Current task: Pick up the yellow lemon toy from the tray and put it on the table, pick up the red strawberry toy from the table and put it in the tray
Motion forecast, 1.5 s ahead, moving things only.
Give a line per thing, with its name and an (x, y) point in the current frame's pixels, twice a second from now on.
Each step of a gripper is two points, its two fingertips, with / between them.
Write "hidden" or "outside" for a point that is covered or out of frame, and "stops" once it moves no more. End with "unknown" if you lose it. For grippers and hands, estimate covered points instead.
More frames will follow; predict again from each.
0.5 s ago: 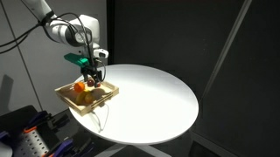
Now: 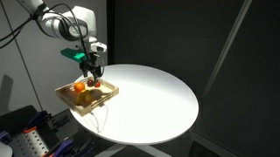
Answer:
gripper: (96, 83)/(86, 78) (93, 82)/(83, 76) (89, 78)/(79, 73) (86, 75)/(76, 70)

